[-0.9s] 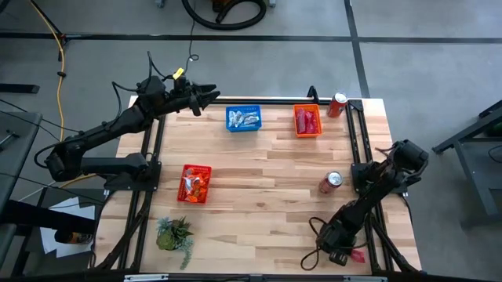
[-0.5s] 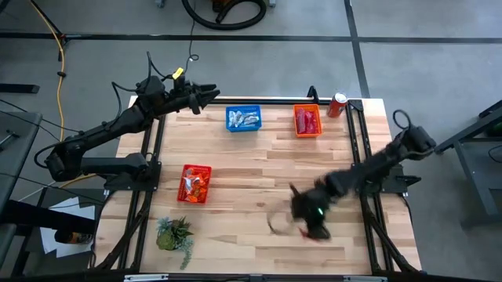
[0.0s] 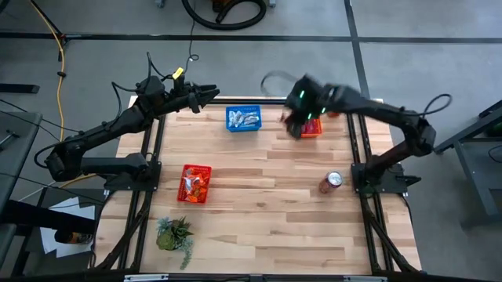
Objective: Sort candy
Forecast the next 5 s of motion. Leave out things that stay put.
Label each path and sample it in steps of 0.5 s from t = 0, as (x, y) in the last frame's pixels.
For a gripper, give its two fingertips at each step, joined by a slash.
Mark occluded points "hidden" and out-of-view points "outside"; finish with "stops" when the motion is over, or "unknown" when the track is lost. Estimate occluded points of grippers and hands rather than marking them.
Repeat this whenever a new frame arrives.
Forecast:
pink wrapped candy: (286, 120) (302, 112) (304, 117) stops
robot's left gripper: (216, 87)/(219, 91) (216, 86)/(219, 89) (216, 85)/(218, 88) (216, 85)/(218, 88) (219, 99)/(216, 105) (198, 135)/(198, 136) (188, 142)/(188, 142) (194, 147)/(194, 147) stops
robot's right gripper: (284, 126)/(284, 126) (308, 102)/(308, 102) (310, 120)/(310, 120) (304, 117)/(311, 116) (292, 93)/(300, 88) (293, 106)/(293, 105) (300, 121)/(300, 121) (316, 156)/(316, 156) (320, 166)/(320, 166) (324, 176)/(324, 176) (318, 180)/(318, 180)

